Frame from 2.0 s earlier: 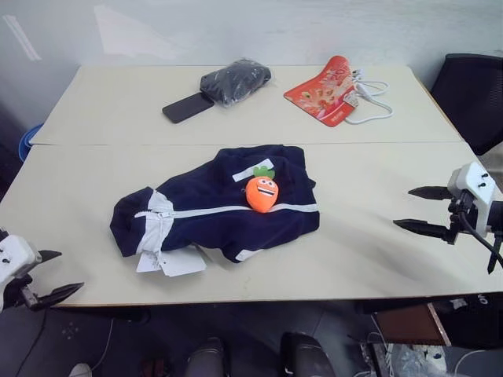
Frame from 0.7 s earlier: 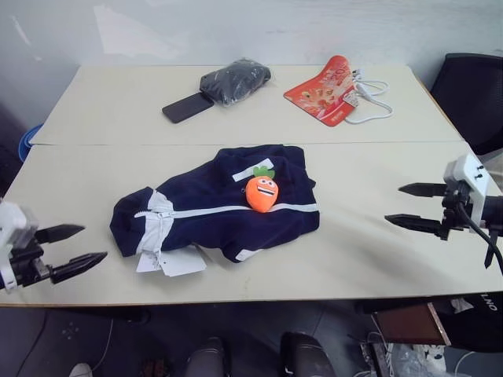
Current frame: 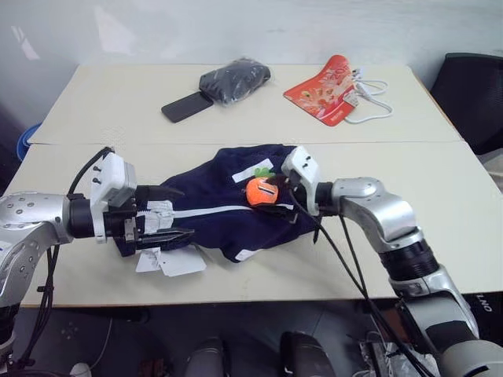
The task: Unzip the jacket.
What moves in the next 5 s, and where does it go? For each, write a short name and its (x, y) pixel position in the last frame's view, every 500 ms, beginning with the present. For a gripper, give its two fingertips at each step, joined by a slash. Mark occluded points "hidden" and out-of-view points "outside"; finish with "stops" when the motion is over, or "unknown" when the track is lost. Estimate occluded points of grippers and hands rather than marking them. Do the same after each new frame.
orange carrot plush toy: (262, 191) (259, 190) (318, 201) (391, 214) (464, 228) (472, 229) (464, 228) (467, 228) (470, 230) stops
navy jacket with white zipper: (225, 205) (225, 205) (225, 205) (225, 205) (225, 205) (229, 204) (226, 205) (232, 207) (255, 216) stops
white paper zipper tags: (173, 260) (173, 260) (173, 260) (173, 260) (173, 260) (184, 257) (181, 258) (183, 257) (196, 265) (199, 267) (201, 267)
left gripper: (185, 194)/(195, 231) (185, 191)/(196, 229) (196, 191)/(205, 230) (208, 192)/(214, 233) (220, 193)/(223, 235) (178, 223)/(174, 267) (172, 226)/(169, 262) (164, 233)/(163, 254) (171, 242)/(170, 248) (178, 242)/(176, 253) (180, 235)/(176, 263)
right gripper: (266, 181)/(251, 207) (266, 184)/(255, 195) (322, 181)/(306, 196) (391, 177)/(368, 198) (460, 174)/(429, 200) (330, 210)/(331, 249) (306, 212)/(307, 229) (321, 228)/(321, 232) (359, 236)/(359, 242) (349, 233)/(349, 242) (336, 234)/(337, 253)

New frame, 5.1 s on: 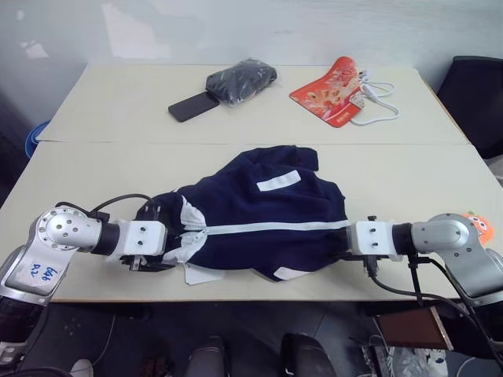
navy jacket with white zipper: (253, 218) (267, 221) (266, 221) (267, 221) (273, 221) (276, 220) (276, 220) (276, 220) (274, 221) (270, 221) (269, 221)
white paper zipper tags: (201, 267) (209, 272) (209, 272) (210, 271) (211, 271) (209, 273) (212, 275) (214, 276) (213, 273) (210, 262) (197, 259)
left gripper: (181, 234)/(176, 265) (178, 251)/(175, 257) (182, 233)/(178, 256) (179, 260)/(178, 304) (191, 242)/(200, 276) (200, 245)/(210, 279) (204, 244)/(216, 274) (207, 244)/(218, 267) (207, 248)/(211, 256) (218, 226)/(219, 231) (207, 222)/(212, 231)
right gripper: (333, 234)/(334, 255) (362, 253)/(363, 260) (346, 234)/(349, 263) (343, 231)/(347, 276) (330, 241)/(333, 286) (329, 236)/(328, 280) (327, 233)/(326, 278) (325, 231)/(323, 276) (324, 226)/(321, 271) stops

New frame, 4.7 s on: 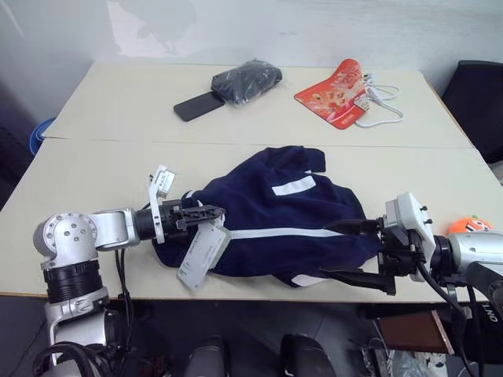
white paper zipper tags: (204, 255) (193, 261) (186, 265) (187, 268) (187, 272) (191, 281) (201, 300) (217, 300) (242, 272) (267, 243) (275, 235)
left gripper: (225, 210)/(225, 214) (195, 229)/(203, 243) (173, 243)/(190, 268) (176, 246)/(190, 271) (185, 248)/(191, 268) (193, 255)/(195, 269) (204, 269)/(205, 276) (218, 265)/(217, 271) (238, 233)/(236, 240) (258, 201)/(255, 209) (250, 195)/(249, 208)
right gripper: (324, 227)/(319, 271) (321, 226)/(317, 270) (318, 228)/(315, 272) (317, 232)/(315, 276) (317, 234)/(316, 279) (318, 234)/(317, 279) (318, 231)/(316, 276) (323, 228)/(319, 273) (328, 225)/(324, 270) (333, 223)/(328, 267) (319, 219)/(313, 262)

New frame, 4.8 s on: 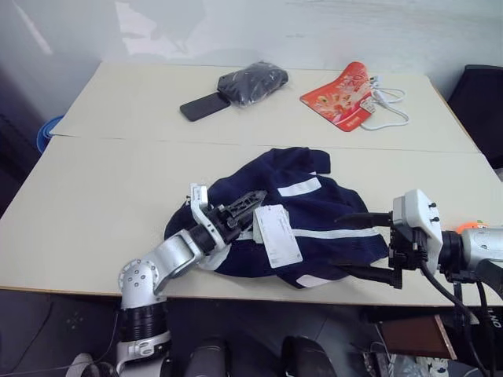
orange carrot plush toy: (478, 240) (475, 236) (472, 234) (470, 232) (468, 231) (468, 231) (468, 231) (468, 231) (468, 231) (470, 232) (476, 236)
white paper zipper tags: (277, 235) (273, 235) (270, 234) (268, 232) (265, 228) (264, 220) (269, 221) (269, 223) (264, 225) (274, 226) (303, 225)
left gripper: (266, 192)/(263, 200) (225, 200)/(229, 221) (192, 207)/(202, 240) (198, 210)/(207, 244) (204, 212)/(212, 247) (208, 210)/(214, 244) (210, 209)/(216, 242) (211, 212)/(218, 244) (213, 214)/(219, 247) (219, 217)/(224, 250) (227, 218)/(231, 251)
right gripper: (333, 221)/(330, 263) (298, 218)/(289, 260) (269, 215)/(255, 258) (265, 217)/(255, 257) (261, 215)/(254, 252) (261, 206)/(256, 239) (284, 202)/(271, 226) (277, 211)/(266, 222) (254, 218)/(250, 222) (266, 215)/(264, 218) (297, 214)/(296, 217)

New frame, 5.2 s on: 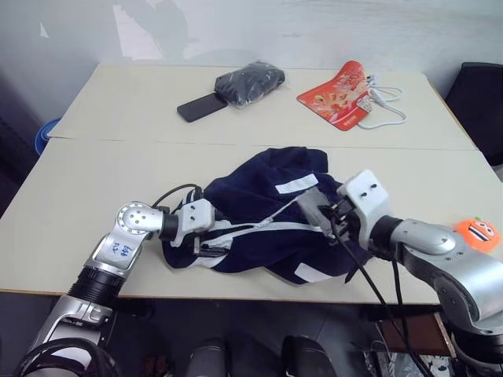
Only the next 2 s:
white paper zipper tags: (324, 214) (413, 207) (460, 193) (421, 207) (391, 222)
left gripper: (227, 218)/(231, 251) (228, 217)/(232, 250) (228, 216)/(232, 249) (198, 203)/(203, 234) (163, 191)/(171, 220)
right gripper: (319, 206)/(317, 209) (410, 201)/(408, 205) (459, 186)/(458, 190) (432, 182)/(425, 195) (415, 185)/(404, 208)

